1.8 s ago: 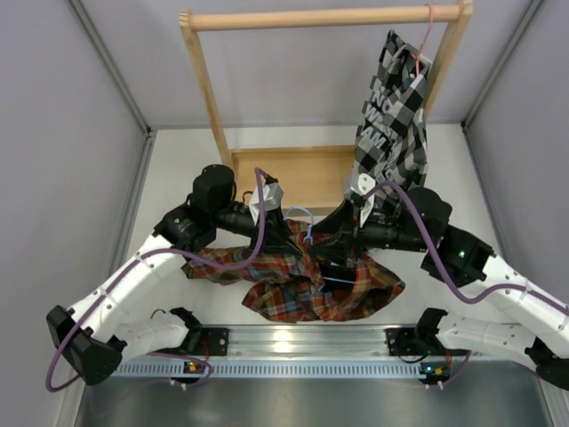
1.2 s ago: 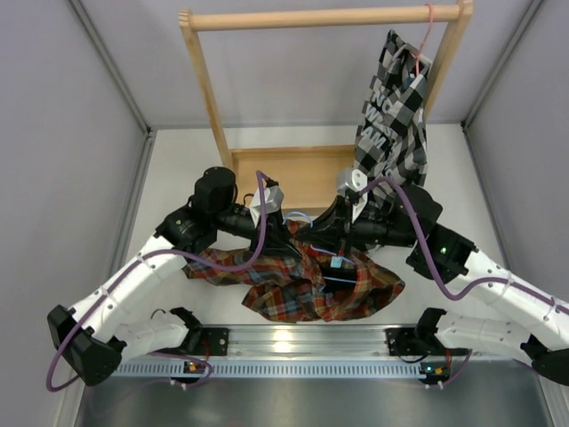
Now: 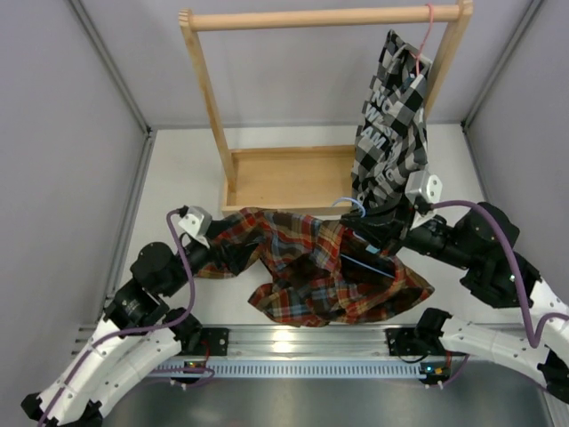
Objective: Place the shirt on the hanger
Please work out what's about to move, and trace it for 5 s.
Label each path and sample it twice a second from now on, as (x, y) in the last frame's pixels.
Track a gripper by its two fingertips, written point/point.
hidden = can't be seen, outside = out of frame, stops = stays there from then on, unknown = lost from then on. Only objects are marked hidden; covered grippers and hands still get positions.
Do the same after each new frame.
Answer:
red plaid shirt: (317, 268) (325, 268) (332, 267) (333, 264) (328, 265) (328, 274) (328, 278) (328, 280) (324, 281) (320, 282) (320, 284)
light blue wire hanger: (355, 246) (364, 249) (369, 243) (368, 238) (364, 237) (361, 246) (358, 252) (356, 255) (355, 255) (354, 256) (355, 261)
robot's left gripper: (231, 223)/(257, 241) (251, 218)/(251, 218) (231, 207)/(231, 207) (224, 212)/(224, 212) (238, 180)/(263, 205) (299, 199)/(301, 241) (323, 217)/(317, 253) (326, 233)/(324, 239) (326, 235)/(325, 239) (324, 239)/(323, 243) (325, 243)/(324, 247)
robot's right gripper: (341, 218)/(341, 217) (348, 223)/(349, 221) (372, 221)/(373, 219) (372, 216)/(373, 214) (362, 214)/(363, 213) (362, 229)/(362, 227) (357, 236)/(358, 235) (350, 240)/(350, 239) (351, 247)/(356, 228) (392, 276)/(399, 251) (375, 282)/(377, 272)

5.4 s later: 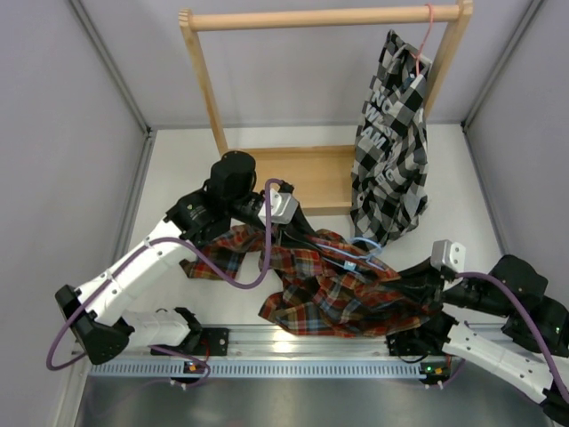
red plaid shirt: (321, 283) (320, 270) (330, 244) (334, 207) (331, 166) (322, 162) (321, 166) (319, 170) stops
light blue wire hanger: (355, 264) (360, 239) (369, 183) (362, 110) (359, 65) (341, 59) (340, 62) (339, 66) stops
robot's left gripper: (324, 245)/(322, 249) (318, 197)/(319, 239) (219, 140)/(256, 155) (172, 199)/(210, 201) (176, 222)/(212, 223) (171, 223)/(207, 223) (157, 225)/(192, 218) (157, 225)/(192, 217) (152, 226)/(187, 216) (152, 229)/(187, 220) (172, 227)/(206, 225)
robot's right gripper: (379, 278)/(380, 277) (376, 266)/(377, 265) (395, 211)/(396, 210) (372, 132)/(374, 132) (364, 88)/(366, 88) (344, 78)/(346, 78) (330, 94)/(332, 94) (319, 98)/(361, 98) (427, 166)/(472, 167) (441, 217)/(485, 220) (438, 223)/(482, 226)

